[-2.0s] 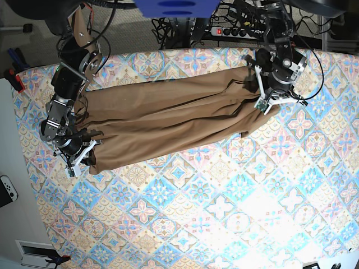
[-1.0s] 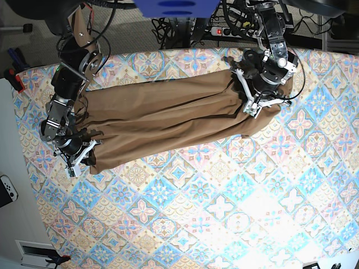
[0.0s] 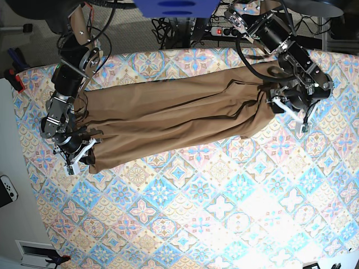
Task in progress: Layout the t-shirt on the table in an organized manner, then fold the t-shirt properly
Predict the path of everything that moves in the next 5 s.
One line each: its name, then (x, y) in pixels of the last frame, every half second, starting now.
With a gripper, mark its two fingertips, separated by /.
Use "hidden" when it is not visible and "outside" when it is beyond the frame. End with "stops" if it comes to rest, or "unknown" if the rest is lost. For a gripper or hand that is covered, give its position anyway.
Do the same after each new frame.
brown t-shirt: (174, 115) (175, 115) (174, 115) (173, 115) (178, 117) (177, 116) (171, 112) (165, 109) (168, 108) (169, 105) (169, 103)
robot's left gripper: (295, 113)/(277, 114) (303, 131)/(285, 132) (281, 138)/(264, 137) (266, 128)/(264, 128) (273, 142)/(272, 142) (270, 161)/(269, 161) (262, 134)/(261, 134) (264, 134)/(263, 133) (273, 134)/(272, 133) stops
robot's right gripper: (88, 150)/(87, 150) (88, 150)/(87, 150) (88, 150)/(87, 150) (88, 148)/(87, 148) (88, 147)/(87, 148) (88, 147)/(87, 147) (70, 141)/(69, 141) (66, 140)/(65, 140) (71, 143)/(70, 143) (70, 130)/(69, 130) (66, 127)/(65, 127)

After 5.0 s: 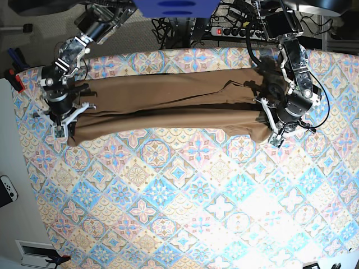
brown t-shirt: (169, 103) (171, 102) (173, 101) (172, 100) (172, 98) (174, 96) (177, 95) (182, 94) (183, 96) (183, 103) (179, 107)
robot's left gripper: (273, 133)/(272, 132) (273, 131)/(272, 130) (272, 130)/(272, 130) (268, 121)/(267, 120) (261, 99)/(260, 98) (267, 94)/(267, 94) (282, 100)/(268, 94) (294, 99)/(274, 97) (305, 99)/(285, 97) stops
robot's right gripper: (66, 127)/(65, 127) (68, 116)/(67, 116) (72, 101)/(71, 101) (81, 95)/(80, 95) (81, 95)/(80, 95) (83, 95)/(82, 95) (84, 95)/(83, 95) (85, 95)/(84, 95) (87, 109)/(86, 108) (90, 124)/(89, 123) (71, 127)/(70, 127)

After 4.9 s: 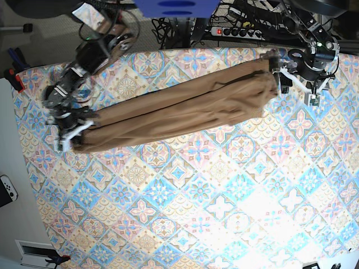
brown t-shirt: (180, 107) (174, 107) (168, 108) (164, 108) (164, 108) (164, 108) (164, 108) (164, 108) (164, 108) (166, 108) (162, 108)
robot's right gripper: (77, 128)/(76, 128) (70, 126)/(69, 125) (66, 124)/(59, 122) (55, 126)/(41, 123) (38, 138)/(25, 132) (71, 114)/(61, 107) (61, 112)/(51, 106) (60, 113)/(50, 107) (70, 125)/(61, 119) (79, 117)/(68, 114) (82, 114)/(80, 114)

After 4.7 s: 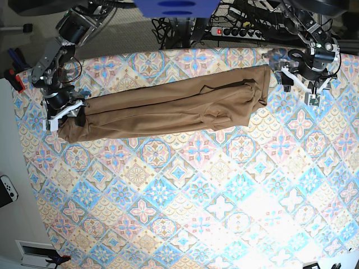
brown t-shirt: (168, 108) (158, 109) (148, 110) (159, 107) (168, 105) (177, 105) stops
robot's left gripper: (308, 97)/(288, 95) (308, 96)/(288, 94) (308, 95)/(288, 93) (308, 96)/(288, 93) (305, 98)/(285, 94) (301, 99)/(281, 95) (301, 100)/(281, 96) (298, 96)/(278, 93) (298, 96)/(279, 92) (298, 98)/(279, 94) (294, 99)/(275, 95)
robot's right gripper: (86, 115)/(75, 113) (81, 114)/(80, 114) (56, 127)/(54, 127) (73, 103)/(71, 103) (92, 104)/(90, 104) (123, 113)/(121, 114) (139, 110)/(137, 111) (168, 105)/(156, 117) (172, 81)/(168, 86) (197, 85)/(197, 85) (179, 118)/(179, 118)

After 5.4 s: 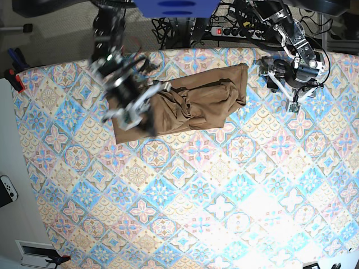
brown t-shirt: (176, 106) (176, 106) (176, 106) (176, 106) (176, 106) (175, 106) (173, 106) (181, 111) (190, 115) (165, 119) (160, 117)
robot's left gripper: (294, 99)/(275, 95) (291, 101)/(271, 96) (290, 101)/(271, 96) (287, 108)/(266, 107) (259, 90)/(243, 90) (238, 97)/(224, 96) (224, 103)/(221, 103) (246, 117)/(243, 116) (225, 119)/(221, 118) (171, 135)/(168, 132) (148, 125)/(146, 122)
robot's right gripper: (152, 128)/(152, 128) (159, 126)/(159, 126) (170, 106)/(170, 106) (170, 106)/(170, 106) (170, 105)/(170, 105) (170, 103)/(170, 103) (168, 97)/(168, 97) (174, 102)/(158, 110) (165, 104)/(149, 111) (144, 104)/(128, 109) (144, 98)/(128, 102)

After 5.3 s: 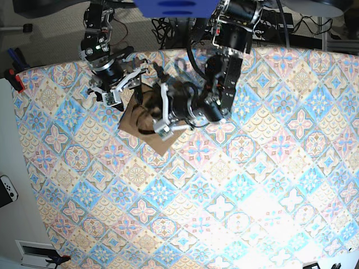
brown t-shirt: (156, 117) (155, 111) (156, 110) (153, 110) (145, 110) (140, 109) (140, 109) (140, 110) (140, 110) (139, 109) (135, 106)
robot's left gripper: (146, 116)/(143, 112) (132, 129)/(122, 116) (162, 154)/(151, 143) (166, 141)/(163, 139) (154, 133)/(154, 132) (165, 138)/(164, 138) (185, 147)/(185, 146) (206, 141)/(206, 140) (224, 136)/(223, 136) (227, 132)/(227, 132) (238, 122)/(237, 121)
robot's right gripper: (137, 99)/(121, 103) (138, 96)/(122, 100) (138, 95)/(122, 99) (138, 95)/(121, 99) (89, 98)/(73, 97) (69, 134)/(63, 133) (113, 126)/(113, 126) (140, 132)/(140, 132) (143, 124)/(143, 124) (139, 119)/(139, 119) (110, 130)/(110, 130)

